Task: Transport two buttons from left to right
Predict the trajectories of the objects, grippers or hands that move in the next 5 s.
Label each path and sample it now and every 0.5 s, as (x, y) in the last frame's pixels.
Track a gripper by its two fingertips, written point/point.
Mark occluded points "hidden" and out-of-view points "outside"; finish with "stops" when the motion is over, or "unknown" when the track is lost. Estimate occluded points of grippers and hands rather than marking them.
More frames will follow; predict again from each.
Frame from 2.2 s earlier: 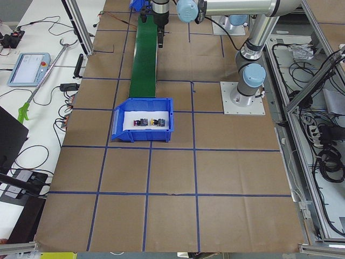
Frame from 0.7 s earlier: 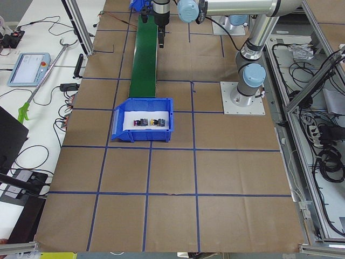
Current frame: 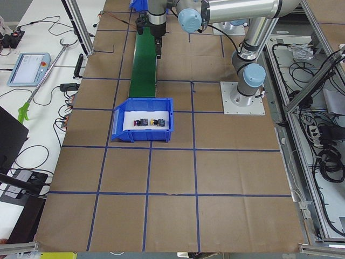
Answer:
yellow-capped push button: (158, 122) (158, 122) (158, 122) (158, 122) (158, 122) (158, 122) (158, 122) (158, 122) (158, 122) (156, 119) (152, 112)
robot's left gripper: (158, 60)/(158, 48) (159, 86)/(159, 72) (160, 100)/(160, 85) (154, 111)/(154, 97) (153, 120)/(154, 106) (155, 124)/(156, 110) (157, 128)/(157, 115) (158, 129)/(159, 116) (158, 127)/(158, 119) (156, 124)/(156, 118) (153, 116)/(153, 110)

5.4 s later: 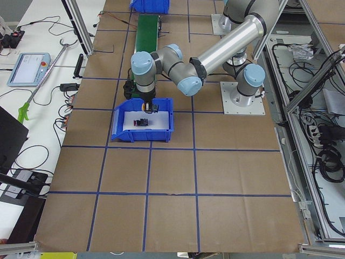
yellow-capped push button: (150, 108) (146, 94) (142, 79) (140, 72) (141, 75) (142, 78) (142, 79) (142, 76) (143, 73) (143, 71) (143, 70)
robot's left gripper: (150, 112)/(150, 106) (139, 93)/(140, 87) (138, 75)/(139, 70) (141, 76)/(141, 71) (143, 81)/(142, 76) (142, 84)/(142, 79) (141, 83)/(140, 73) (142, 73)/(141, 62) (144, 64)/(143, 52) (140, 75)/(141, 63) (139, 97)/(141, 83)

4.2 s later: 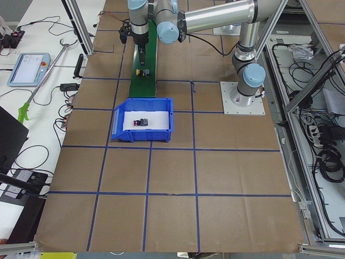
yellow-capped push button: (143, 72) (143, 70) hidden hidden hidden (144, 60) (144, 59) (144, 57) hidden hidden hidden
red-capped push button: (141, 122) (141, 122) (141, 122) (141, 122) (141, 122) (141, 122) (141, 122) (141, 122) (142, 116) (143, 110) (144, 104)
robot's left gripper: (143, 66)/(143, 54) (140, 85)/(140, 72) (139, 104)/(140, 90) (138, 114)/(140, 100) (139, 119)/(140, 105) (138, 124)/(140, 111) (137, 129)/(139, 115) (137, 127)/(139, 116) (138, 124)/(138, 119) (139, 118)/(139, 113) (141, 108)/(142, 103)

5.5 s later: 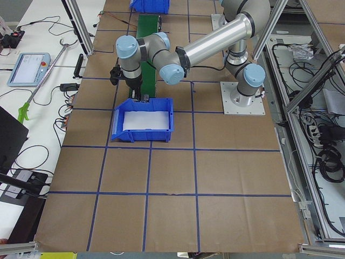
yellow-capped push button: hidden hidden (146, 42) hidden hidden hidden hidden hidden hidden hidden (147, 26)
red-capped push button: (141, 98) (141, 87) (141, 76) (141, 75) (140, 79) (140, 81) (140, 79) (141, 78) (141, 75) (141, 73) (142, 70)
robot's left gripper: (138, 100)/(138, 95) (135, 80)/(136, 76) (138, 75)/(138, 71) (139, 79)/(139, 75) (139, 82)/(139, 78) (137, 84)/(138, 80) (138, 85)/(139, 78) (137, 82)/(139, 71) (143, 70)/(144, 58) (154, 54)/(155, 43) (159, 49)/(159, 38)
robot's right gripper: outside outside (161, 0)/outside (150, 6)/outside (147, 17)/(148, 11) (147, 21)/(148, 15) (147, 22)/(149, 16) (147, 27)/(149, 21) (146, 27)/(148, 21) (147, 29)/(149, 23) (148, 30)/(150, 24)

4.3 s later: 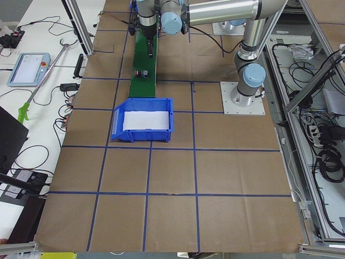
red-capped push button: (141, 73) (142, 71) (142, 68) (142, 65) (142, 63) (143, 61) (143, 58) (143, 56) (143, 53) (144, 51) (144, 49)
robot's left gripper: (151, 58)/(152, 47) (158, 50)/(159, 39) stops
robot's right gripper: (147, 28)/(149, 23) (148, 30)/(150, 24) (149, 30)/(150, 26) (148, 18)/(149, 15) outside outside outside outside (163, 1)/outside stops

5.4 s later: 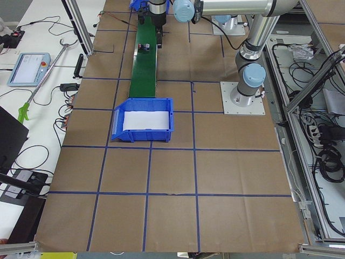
red-capped push button: (144, 47) (144, 45) (144, 43) (144, 40) (144, 38) (144, 36) (145, 34) (145, 32) (145, 30) (145, 28) (145, 26)
robot's right gripper: outside outside outside outside outside (147, 7)/(148, 1) (147, 14)/(148, 8) (145, 20)/(147, 14) (144, 23)/(146, 17) (144, 27)/(147, 21) (146, 29)/(148, 23)

